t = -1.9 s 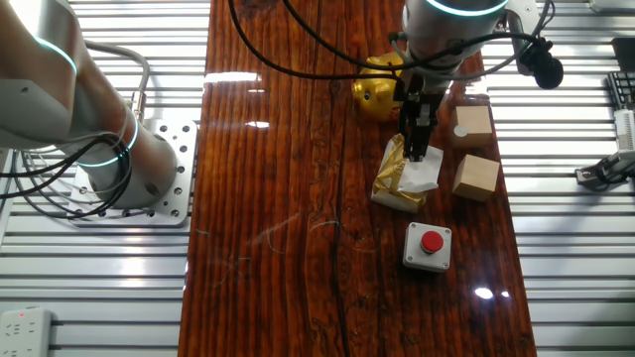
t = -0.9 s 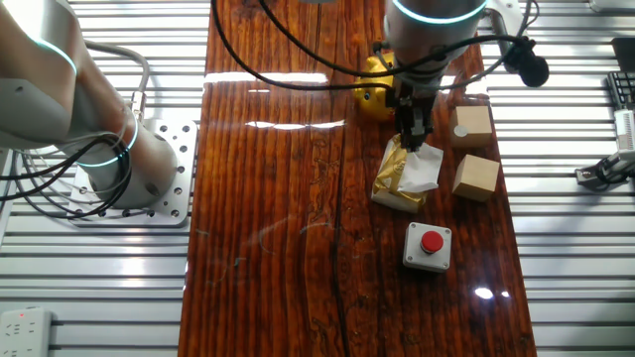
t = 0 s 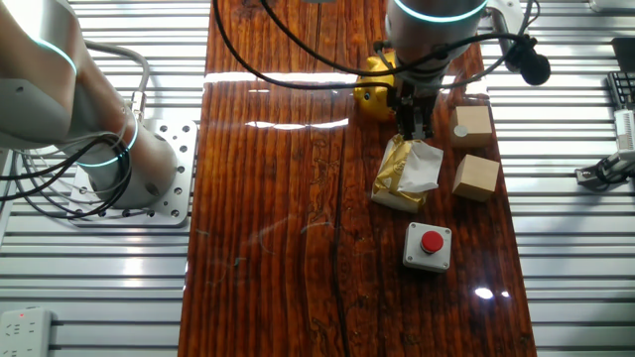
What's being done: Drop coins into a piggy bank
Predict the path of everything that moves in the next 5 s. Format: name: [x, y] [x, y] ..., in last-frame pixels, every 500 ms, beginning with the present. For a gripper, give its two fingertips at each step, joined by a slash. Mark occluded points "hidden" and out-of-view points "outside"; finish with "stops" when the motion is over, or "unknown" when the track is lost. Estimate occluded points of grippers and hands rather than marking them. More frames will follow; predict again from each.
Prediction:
gripper: [405, 132]/[405, 132] [407, 132]/[407, 132] [406, 131]/[406, 131] [406, 131]/[406, 131] [405, 130]/[405, 130] [409, 130]/[409, 130] [437, 128]/[437, 128] [479, 130]/[479, 130] [481, 134]/[481, 134] [493, 138]/[493, 138] [499, 134]/[499, 134]

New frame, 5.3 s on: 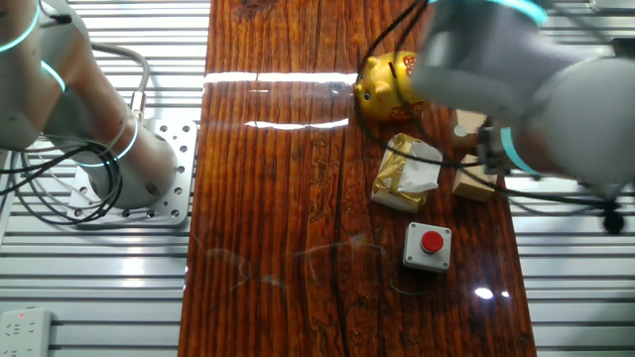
gripper: [489, 138]/[489, 138] [476, 140]/[476, 140] [473, 140]/[473, 140] [472, 140]/[472, 140] [469, 139]/[469, 139] [466, 141]/[466, 141] [464, 141]/[464, 141] stops

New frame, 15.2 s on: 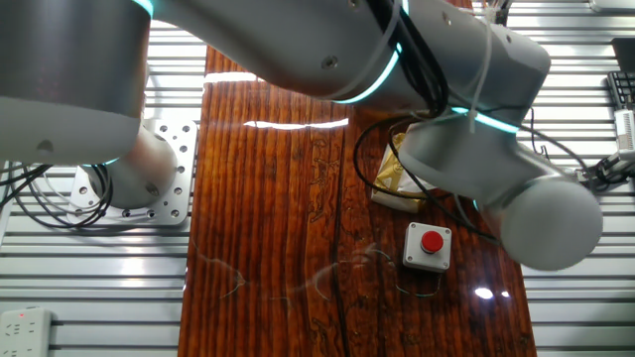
gripper: [459, 133]/[459, 134] [464, 128]/[464, 128] [469, 122]/[469, 122] [472, 104]/[472, 105] [463, 79]/[463, 79] [456, 65]/[456, 65] [450, 57]/[450, 57] [449, 55]/[449, 55] [445, 57]/[445, 57] stops

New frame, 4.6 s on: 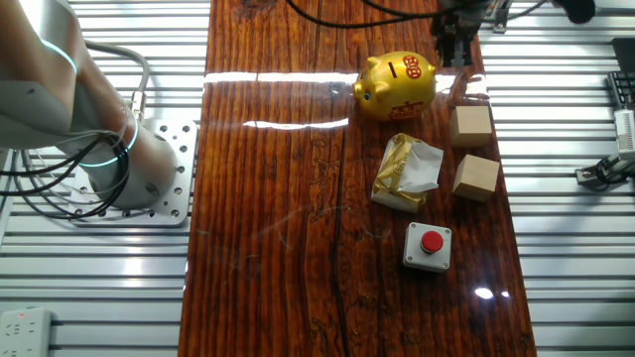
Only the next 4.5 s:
silver coin: hidden hidden hidden [442, 56] [440, 56] [440, 55] [442, 55] [433, 53] [413, 51] [400, 51]
gripper: [443, 58]/[443, 59] [440, 59]/[440, 59] [440, 59]/[440, 59] [437, 60]/[438, 61] [439, 60]/[439, 60] [440, 60]/[440, 60] [439, 60]/[439, 61] [432, 54]/[432, 54] [412, 52]/[412, 52] [397, 50]/[397, 50]

